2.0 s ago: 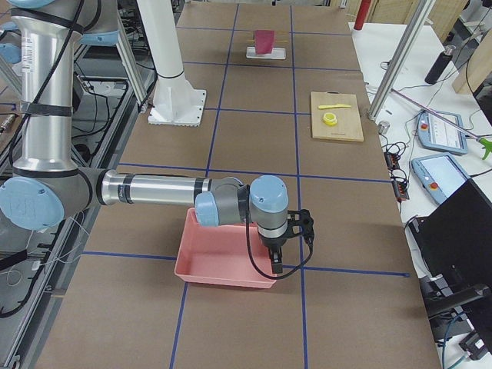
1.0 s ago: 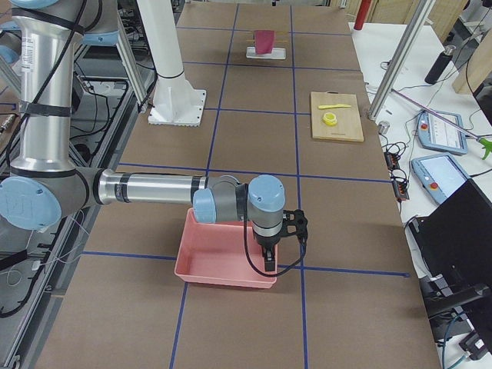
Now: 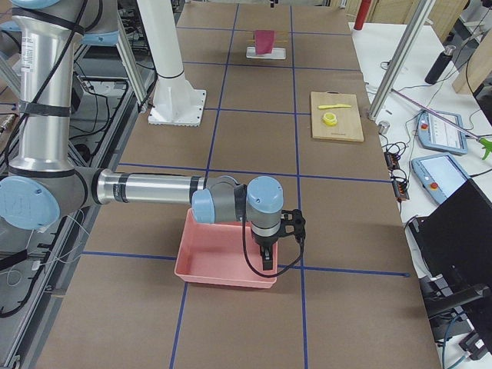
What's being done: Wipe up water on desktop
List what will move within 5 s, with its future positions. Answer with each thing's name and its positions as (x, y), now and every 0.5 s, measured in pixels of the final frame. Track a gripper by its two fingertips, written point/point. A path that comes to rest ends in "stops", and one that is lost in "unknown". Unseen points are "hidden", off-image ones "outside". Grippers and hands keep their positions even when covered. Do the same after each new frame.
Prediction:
pink cloth: (264, 42) (264, 42) (264, 42) (264, 42) (264, 42) (264, 41) (264, 40) (264, 40) (267, 39) (269, 38) (271, 54)
robot's left gripper: (275, 7)/(271, 11) (275, 8)/(271, 11) (278, 11)/(274, 14) (276, 25)/(274, 28) (268, 32)/(268, 35) (266, 34)/(266, 36) (266, 35)/(266, 35) (265, 33)/(265, 34) (265, 31)/(264, 31) (272, 33)/(272, 33) (274, 58)/(274, 58)
robot's right gripper: (264, 237)/(267, 264) (263, 235)/(266, 262) (262, 232)/(264, 259) (260, 224)/(263, 251) (257, 224)/(261, 250) (256, 223)/(259, 250) (253, 225)/(256, 252) (251, 226)/(254, 253) (251, 226)/(253, 253) (253, 214)/(259, 240) (253, 188)/(265, 210)

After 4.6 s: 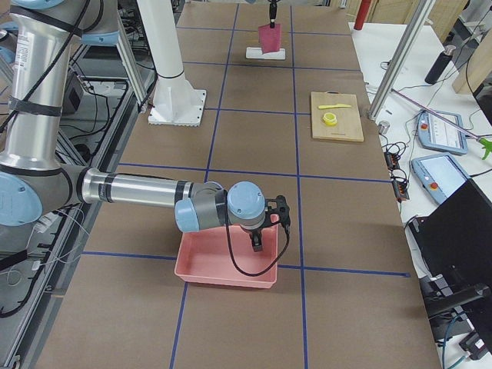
pink cloth: (270, 38) (272, 57) (274, 76) (275, 93) (276, 97) (278, 100) (279, 103) (280, 104) (278, 103) (276, 103) (274, 102)
robot's left gripper: (272, 36)/(272, 35) (275, 61)/(275, 61) (277, 80)/(277, 80) (279, 89)/(279, 90) (279, 94)/(280, 95) (280, 95)/(280, 96) (282, 96)/(283, 97) (281, 95)/(282, 95) (278, 95)/(279, 95) stops
robot's right gripper: (254, 211)/(260, 237) (253, 183)/(266, 204) (263, 143)/(280, 160) (266, 114)/(281, 127) (260, 101)/(275, 113) (260, 98)/(274, 110) (259, 94)/(272, 107) (260, 95)/(273, 108) (264, 96)/(274, 107) (269, 100)/(271, 102) (269, 101)/(270, 102)

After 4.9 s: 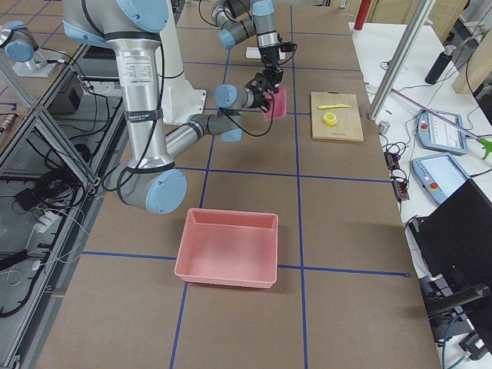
pink cloth: (275, 102) (271, 103) (266, 104) (251, 107) (244, 122) (245, 145) (245, 156) (244, 135) (244, 136) (246, 153) (248, 169)
robot's left gripper: (275, 95)/(276, 95) (274, 87)/(279, 87) (286, 53)/(297, 51) (297, 33)/(308, 30) (300, 26)/(312, 23) (299, 18)/(310, 16) (296, 14)/(306, 11) (296, 14)/(305, 12) (294, 16)/(301, 16) (292, 18)/(298, 19) (290, 19)/(296, 20)
robot's right gripper: (269, 101)/(270, 101) (268, 102)/(268, 103) (262, 102)/(263, 103) (247, 96)/(247, 97) (239, 115)/(239, 116) (243, 152)/(243, 153) (245, 155)/(245, 156) (244, 126)/(244, 127) (247, 123)/(247, 124) (247, 152)/(247, 153) (248, 159)/(248, 160)

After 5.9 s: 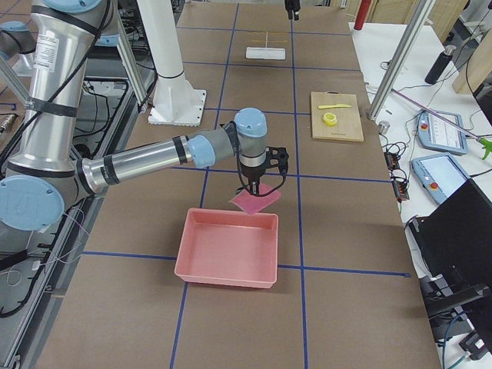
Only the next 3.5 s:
pink cloth: (256, 199) (241, 233) (237, 247) (236, 256) (236, 261) stops
robot's left gripper: (290, 22)/(296, 23) (290, 25)/(296, 26) (288, 27)/(293, 28) (282, 19)/(281, 23) (278, 4)/(275, 10) outside/(269, 3) stops
robot's right gripper: (255, 190)/(255, 191) (241, 224)/(241, 226) (233, 231)/(233, 243) (241, 215)/(243, 241) (250, 212)/(254, 237) (264, 211)/(269, 237) (269, 211)/(274, 236) (269, 212)/(274, 238)

